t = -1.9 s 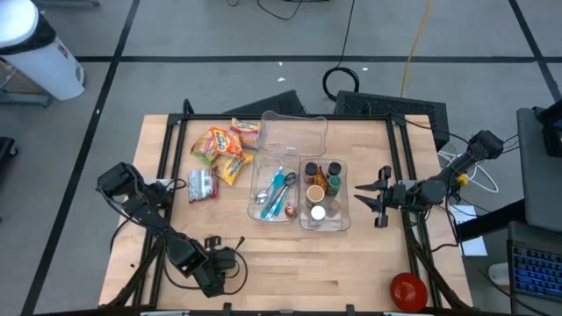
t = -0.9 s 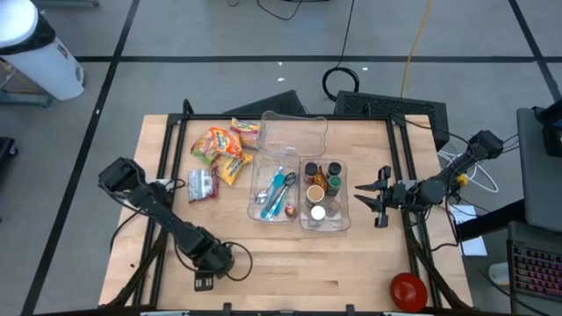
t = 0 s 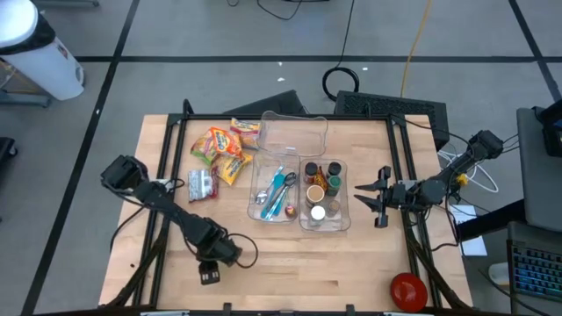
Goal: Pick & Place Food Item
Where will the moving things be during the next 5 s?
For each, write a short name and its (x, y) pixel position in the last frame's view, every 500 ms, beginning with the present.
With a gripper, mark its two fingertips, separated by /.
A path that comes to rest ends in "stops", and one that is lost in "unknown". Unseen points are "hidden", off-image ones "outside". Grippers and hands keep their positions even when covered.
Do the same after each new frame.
iridescent purple spoon: hidden (222, 253) (222, 253) (222, 253) (231, 252) (239, 251) (254, 222) (270, 185) (276, 175) (276, 181) (278, 188)
robot's left gripper: (204, 265)/(205, 273) (211, 249)/(216, 257) (213, 249)/(219, 255) (214, 255)/(216, 257) (220, 253)/(220, 254) (236, 253)/(236, 253) (267, 229)/(267, 229) (278, 175)/(278, 175) (274, 171)/(274, 171) (274, 172)/(274, 172) (280, 184)/(280, 184)

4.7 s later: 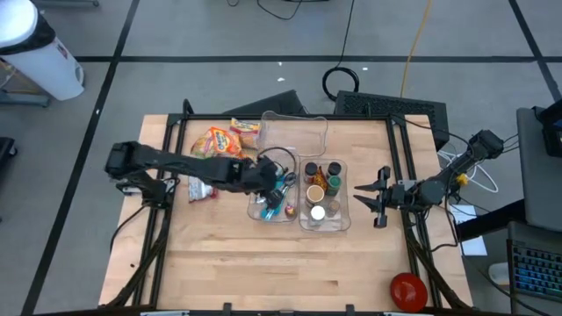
iridescent purple spoon: (276, 185) (279, 190) (283, 195) (284, 197) stops
robot's left gripper: (275, 180)/(275, 180) (281, 189)/(281, 189) (284, 194)/(285, 194) (283, 194)/(287, 199) (278, 184)/(282, 191) (237, 175)/(242, 179) (219, 153)/(225, 155) (228, 172)/(233, 174) (225, 181)/(230, 182) (205, 180)/(219, 181) (199, 182)/(214, 184)
robot's right gripper: (353, 195)/(354, 188) (353, 195)/(354, 188) (353, 195)/(354, 188) (353, 195)/(354, 188) (353, 195)/(354, 189) (353, 196)/(354, 189) (355, 192)/(356, 185) (358, 168)/(361, 162) (351, 172)/(353, 166) (350, 175)/(352, 169) (348, 177)/(349, 171)

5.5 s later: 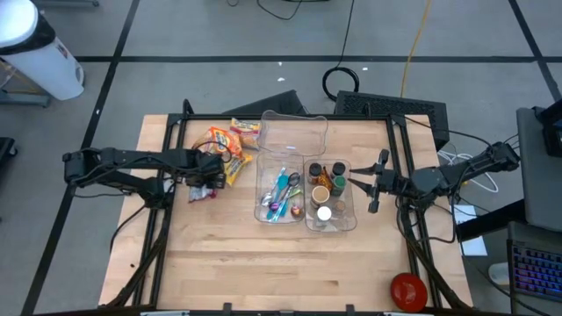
silver and red snack bag: (203, 184) (204, 184) (220, 173) (264, 145) (288, 126) (295, 133) (302, 140) (306, 145) stops
robot's left gripper: (202, 184)/(210, 185) (208, 182)/(209, 182) (223, 170)/(223, 170) (263, 143)/(263, 143) (288, 122)/(288, 122) (310, 127)/(310, 127) (309, 125)/(313, 128) (278, 122)/(284, 131) (242, 146)/(246, 157) (221, 144)/(227, 156) (220, 146)/(223, 153)

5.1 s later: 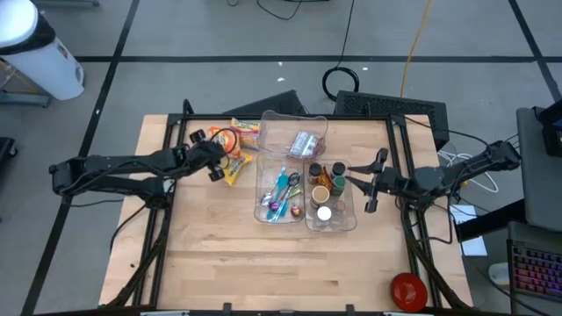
orange candy bag: (226, 142) (227, 141) (243, 126) (265, 118) (277, 128) (277, 137) (278, 142) stops
robot's left gripper: (221, 147)/(223, 151) (226, 131)/(226, 131) (241, 117)/(241, 117) (265, 110)/(265, 110) (273, 117)/(274, 117) (280, 132)/(281, 133) (278, 137)/(280, 139) (276, 140)/(277, 142) (274, 138)/(280, 144) (269, 127)/(279, 135) (256, 128)/(265, 138)

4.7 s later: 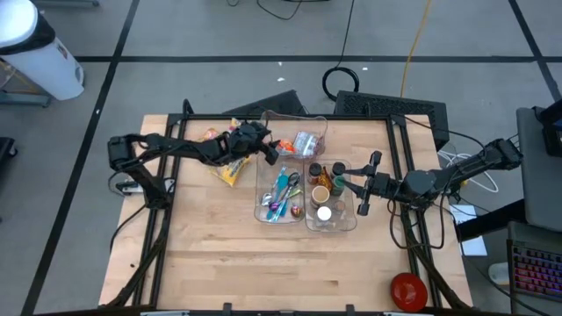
green and pink gummy worms bag: (210, 147) (210, 147) (210, 147) (210, 147) (210, 147) (211, 146) (212, 146) (214, 146) (227, 146) (252, 153) (270, 169)
robot's left gripper: (272, 131)/(281, 140) (240, 130)/(250, 138) (217, 140)/(229, 145) (207, 140)/(220, 141) (211, 142)/(223, 143) (215, 144)/(223, 145) (218, 144)/(219, 144) (219, 140)/(219, 140) (226, 136)/(226, 136) (252, 148)/(252, 148) (267, 164)/(267, 164)
robot's right gripper: (338, 178)/(340, 171) (338, 178)/(340, 171) (338, 178)/(340, 171) (338, 178)/(340, 171) (338, 178)/(340, 171) (338, 178)/(340, 171) (338, 178)/(340, 171) (338, 178)/(340, 171) (338, 178)/(340, 171) (331, 183)/(332, 176) (316, 179)/(322, 165)

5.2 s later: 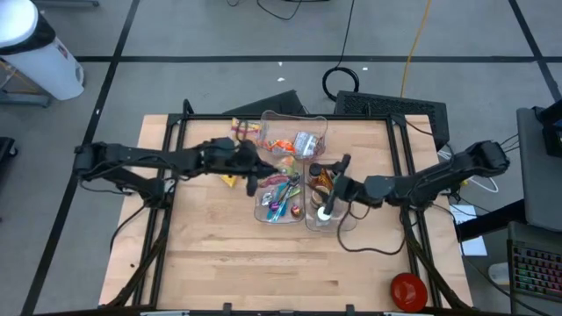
green and pink gummy worms bag: (279, 173) (285, 183) (284, 183) (288, 189) (293, 174) (298, 152) (302, 139) stops
robot's left gripper: (277, 168)/(277, 168) (285, 178)/(285, 178) (285, 178)/(285, 178) (280, 162)/(280, 164) (268, 147)/(269, 149) (268, 146)/(269, 148) (269, 146)/(270, 148) (268, 147)/(269, 149) (268, 147)/(269, 149) (268, 147)/(269, 149) (264, 151)/(265, 153)
robot's right gripper: (308, 182)/(314, 165) (297, 197)/(298, 180) (296, 187)/(297, 179) (298, 183)/(298, 183) (305, 161)/(305, 161) (321, 121)/(321, 121) (314, 132)/(315, 131) (315, 128)/(321, 120) (313, 143)/(317, 134) (318, 145)/(320, 140) (325, 141)/(327, 138)

